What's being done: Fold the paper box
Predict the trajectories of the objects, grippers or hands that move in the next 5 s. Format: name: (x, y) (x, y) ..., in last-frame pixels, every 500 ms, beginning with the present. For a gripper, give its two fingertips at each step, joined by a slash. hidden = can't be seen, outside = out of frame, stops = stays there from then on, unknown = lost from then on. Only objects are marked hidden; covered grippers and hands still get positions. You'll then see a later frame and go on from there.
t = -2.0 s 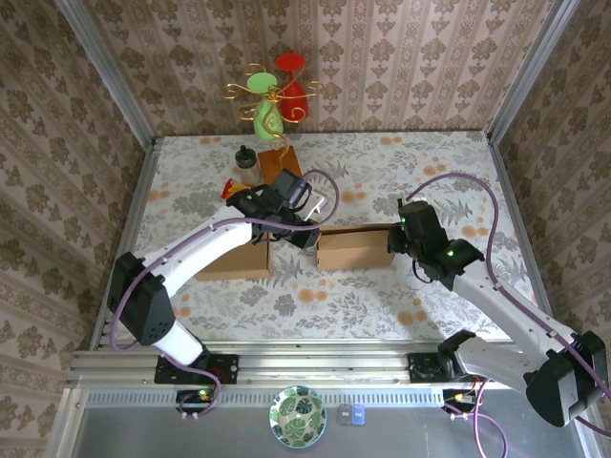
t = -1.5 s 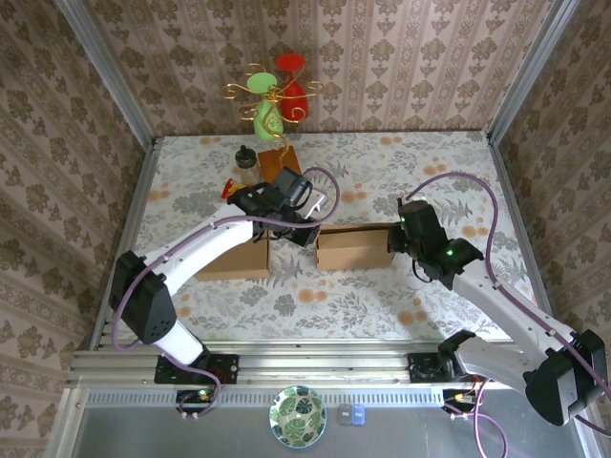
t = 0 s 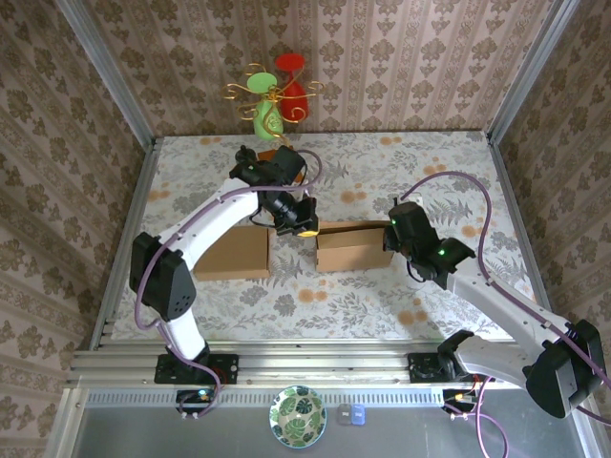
brown cardboard box: (354, 246) (355, 246) (355, 247) (356, 247) (357, 248) (358, 249) (358, 250) (358, 252) (360, 255) stops
robot's left gripper: (316, 233)/(316, 233) (317, 235)/(318, 235) (318, 234)/(319, 234) (320, 234)/(320, 233) (322, 235)/(322, 235) (321, 237)/(322, 237) (321, 242)/(322, 242) stops
robot's right gripper: (396, 226)/(396, 226) (395, 226)/(396, 226) (396, 225)/(397, 225) (397, 225)/(397, 225) (397, 225)/(398, 225) (398, 225)/(399, 225) (398, 228)/(399, 228) (398, 231)/(401, 231) (389, 240)/(404, 243) (390, 239)/(409, 251) (385, 231)/(394, 266)

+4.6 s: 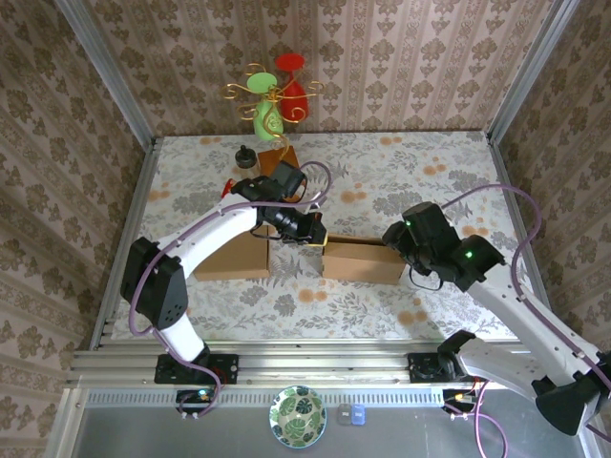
robot's left gripper: (325, 244)/(325, 244) (325, 244)/(325, 244) (327, 246)/(327, 246) (328, 247)/(329, 247) (330, 249)/(331, 249) (328, 250)/(329, 250) (327, 249)/(327, 249) (326, 248)/(326, 248) (326, 247)/(326, 248) (320, 249)/(326, 249) (311, 234)/(322, 231)
robot's right gripper: (391, 236)/(409, 251) (382, 230)/(389, 266) (368, 227)/(375, 262) (363, 233)/(369, 260) (363, 239)/(367, 256) (365, 230)/(371, 258) (401, 212)/(406, 239) (402, 233)/(405, 253) (400, 242)/(404, 259) stops

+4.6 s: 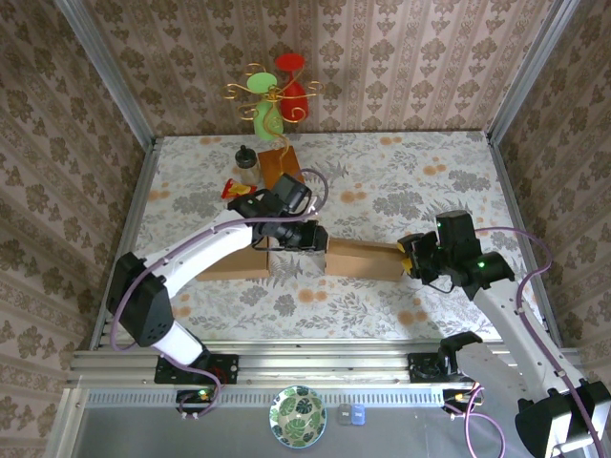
robot's left gripper: (318, 246)/(325, 246) (313, 231)/(324, 228) (320, 240)/(331, 237) (322, 247)/(330, 244) (322, 252)/(330, 250) (324, 251)/(330, 249) (324, 251)/(330, 249) (325, 249)/(331, 249) (327, 249)/(333, 249) (328, 252)/(333, 253) (317, 264)/(324, 265)
robot's right gripper: (399, 246)/(403, 260) (399, 247)/(403, 260) (399, 247)/(403, 260) (399, 248)/(403, 260) (401, 250)/(408, 265) (406, 258)/(412, 273) (405, 261)/(411, 274) (403, 256)/(413, 276) (400, 245)/(404, 278) (390, 244)/(392, 271) (382, 247)/(386, 269)

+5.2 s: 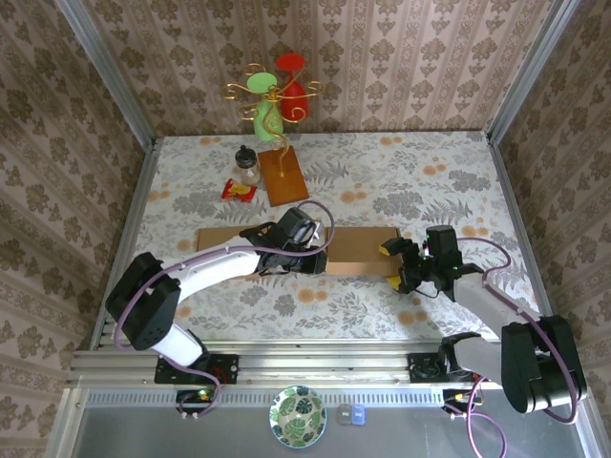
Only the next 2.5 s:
robot's left gripper: (316, 263)/(323, 264) (314, 258)/(322, 259) (260, 233)/(289, 229) (185, 226)/(220, 215) (166, 235)/(201, 229) (174, 225)/(207, 219)
robot's right gripper: (380, 250)/(387, 276) (384, 260)/(401, 289) (405, 229)/(432, 250) (433, 231)/(469, 242) (416, 221)/(451, 224) (416, 212)/(449, 216)

